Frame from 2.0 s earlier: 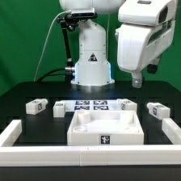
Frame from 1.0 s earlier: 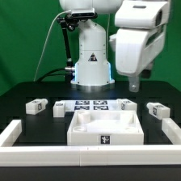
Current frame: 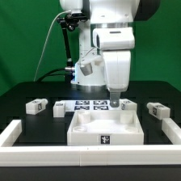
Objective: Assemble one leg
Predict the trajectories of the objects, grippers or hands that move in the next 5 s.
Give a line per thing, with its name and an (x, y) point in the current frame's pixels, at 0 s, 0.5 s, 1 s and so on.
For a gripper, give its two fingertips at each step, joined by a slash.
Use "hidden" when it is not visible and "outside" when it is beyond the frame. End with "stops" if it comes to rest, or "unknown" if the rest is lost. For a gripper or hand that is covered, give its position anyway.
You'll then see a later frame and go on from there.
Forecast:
white square tabletop: (105, 128) (105, 128) (105, 128) (105, 128) (107, 129) (110, 131) (110, 131) (129, 134) (135, 135) (137, 136) (137, 136)
gripper: (116, 103)/(114, 95) (111, 110)/(106, 101) (108, 111)/(103, 102) (102, 121)/(99, 110) (101, 123)/(99, 115) (100, 120)/(99, 118) (100, 120)/(99, 118) (114, 122)/(113, 121) (124, 124)/(124, 123) (124, 126)/(123, 122) (125, 130)/(122, 119)

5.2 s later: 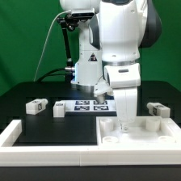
white table leg with tags: (159, 110) (159, 110) (159, 110) (159, 110) (159, 110) (159, 110) (159, 110) (159, 110) (158, 110) (157, 105) (156, 96)
gripper: (125, 130)/(122, 119) (128, 107)/(127, 99) (127, 104)/(131, 96) (134, 104)/(150, 98) (148, 102)/(168, 98) (149, 99)/(169, 95) (148, 106)/(168, 102) (148, 112)/(169, 107) (154, 111)/(163, 108) (154, 110)/(163, 108) (152, 94)/(161, 92)

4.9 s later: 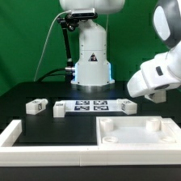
white table leg with tags: (156, 95) (156, 100) (149, 85) (152, 91) (154, 89) (166, 89) (170, 95) (173, 102) (171, 117) (169, 121) (167, 123)
gripper: (151, 92)/(161, 90) (154, 98)/(163, 96) (145, 82)/(155, 80) (145, 84)/(156, 83) (147, 82)/(158, 81) (158, 83)/(169, 81) (160, 87)/(172, 86) (165, 94)/(177, 93) (162, 108)/(174, 106) (160, 114)/(172, 112) (157, 115)/(169, 114)

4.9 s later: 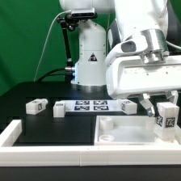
gripper: (157, 115)/(169, 114) (150, 116)/(176, 113) (149, 115)/(177, 111) (152, 112)/(179, 108) (149, 115)/(177, 107) (157, 112)/(176, 106) (160, 111)/(173, 107) (160, 109)/(175, 108) (166, 108)/(179, 110) (166, 106)/outside (160, 108)/outside

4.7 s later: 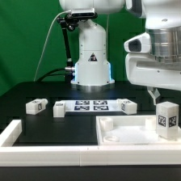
gripper: (163, 106)/outside (160, 111)/outside (151, 118)/(179, 108) (153, 119)/(176, 107) (157, 116)/(170, 111) (158, 114)/(173, 113) (164, 113)/(177, 115) (160, 112)/outside (157, 116)/outside (162, 119)/outside (167, 118)/outside

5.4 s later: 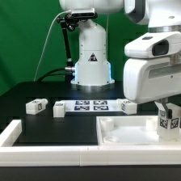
gripper: (169, 117)/(179, 114) (161, 117)/(176, 116) (157, 116)/(171, 117) (158, 115)/(168, 118) (160, 114)/(166, 118) (152, 113)/(175, 119) (149, 115)/outside (153, 116)/outside (158, 116)/(179, 114) (160, 116)/(175, 115) (159, 115)/(174, 116)

